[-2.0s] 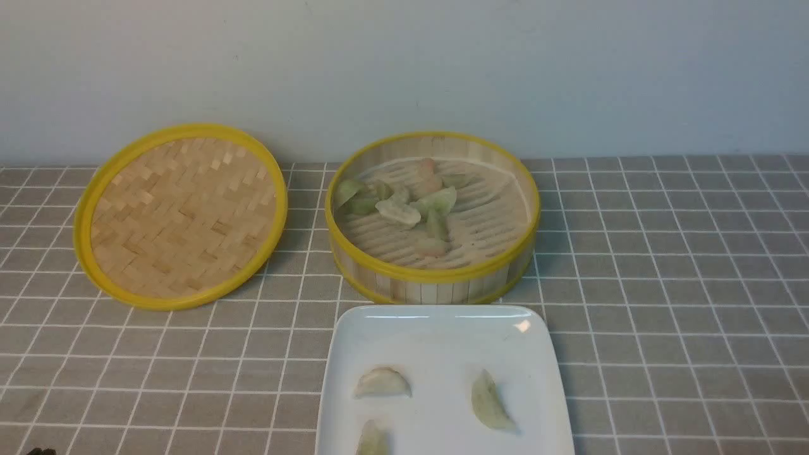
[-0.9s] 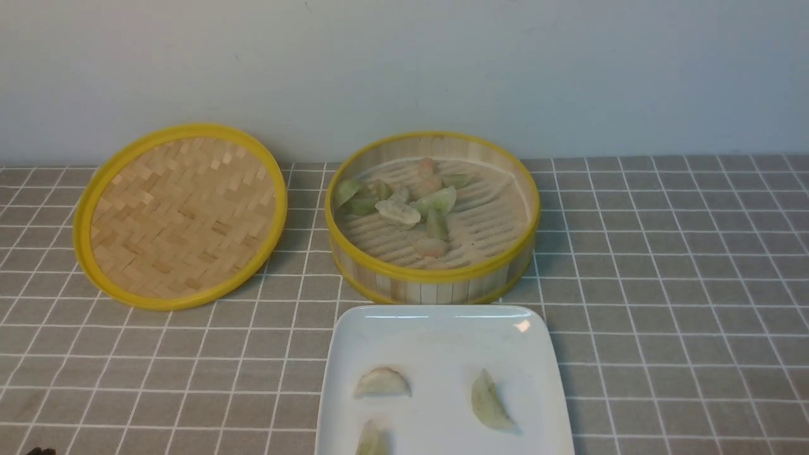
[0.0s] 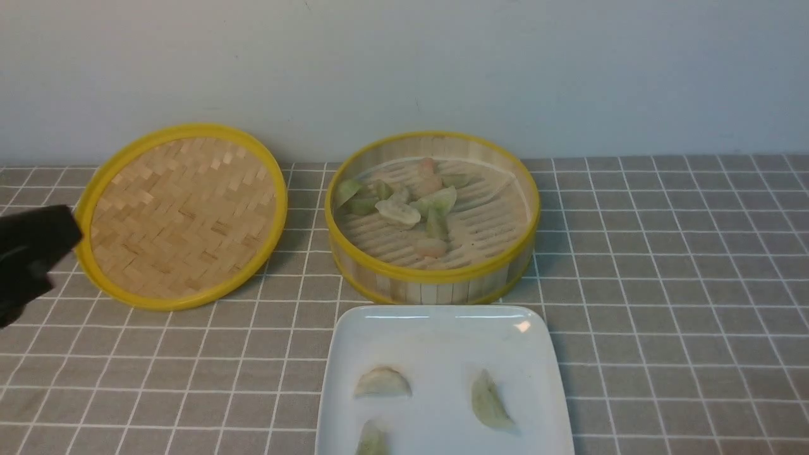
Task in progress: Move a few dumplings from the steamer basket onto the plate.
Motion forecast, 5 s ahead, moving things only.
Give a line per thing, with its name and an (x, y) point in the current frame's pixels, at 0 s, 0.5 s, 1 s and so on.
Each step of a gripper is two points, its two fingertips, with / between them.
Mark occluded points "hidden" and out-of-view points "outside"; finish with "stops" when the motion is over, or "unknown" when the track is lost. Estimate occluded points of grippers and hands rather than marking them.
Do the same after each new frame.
white dumpling: (398, 212) (398, 212) (398, 212) (398, 212) hidden hidden hidden hidden (428, 413) (430, 427) (430, 427)
white dumpling: (399, 198) (399, 198) (399, 198) hidden hidden hidden hidden hidden (456, 403) (460, 416) (460, 416)
robot's left gripper: (67, 222)/(67, 222) (295, 194)/(295, 194) (374, 194)/(374, 194) (380, 186)/(396, 194) (389, 207)/(418, 221) (400, 223)/(413, 229) (379, 130)/(395, 137) (414, 326)/(430, 337) (416, 375)/(451, 401) (395, 278)/(397, 279) (187, 258)/(187, 258)
robot's right gripper: outside outside outside outside outside outside outside (806, 306)/(806, 306) (780, 310)/(780, 310) (702, 218)/(703, 218) (525, 215)/(526, 214)

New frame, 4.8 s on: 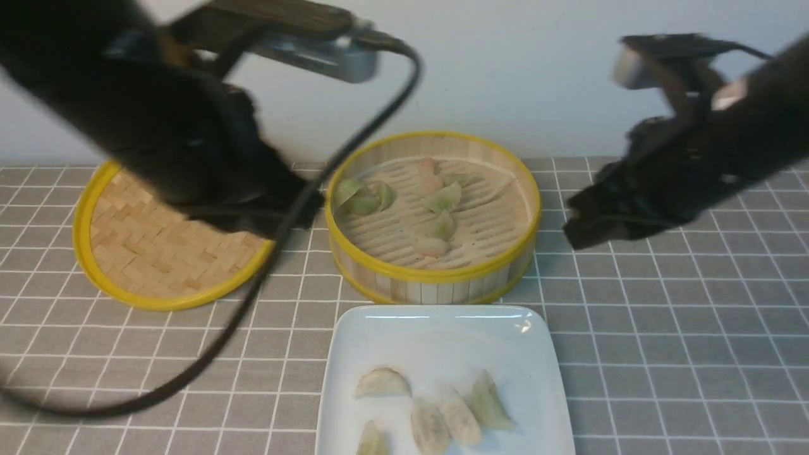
pale pink dumpling: (431, 246) (431, 246) hidden hidden hidden (529, 330) (500, 375) stops
robot's left gripper: (276, 225)/(276, 225) (88, 337)/(88, 337) (58, 403)/(58, 403) (58, 406)/(58, 406) (59, 385)/(59, 385) (65, 371)/(65, 371) (70, 354)/(70, 354) (110, 259)/(110, 259) (193, 223)/(193, 223) (198, 232)/(198, 232) (70, 251)/(70, 251)
robot's right gripper: (575, 234)/(575, 234) (472, 198)/(484, 194) (422, 258)/(454, 242) (435, 251)/(449, 244) (481, 174)/(496, 167) (521, 329)/(537, 324) (505, 333)/(543, 319) (690, 159)/(690, 159) outside outside outside

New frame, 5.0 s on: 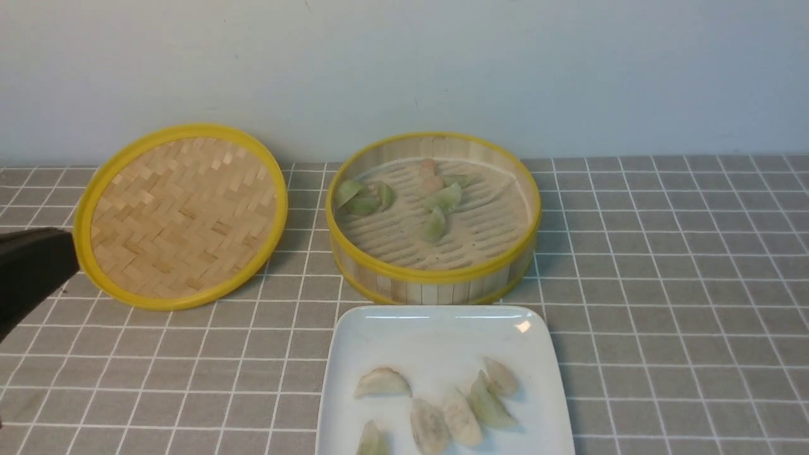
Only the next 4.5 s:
robot's left gripper: (70, 251)/(70, 251) (40, 263)/(40, 263) outside outside stops

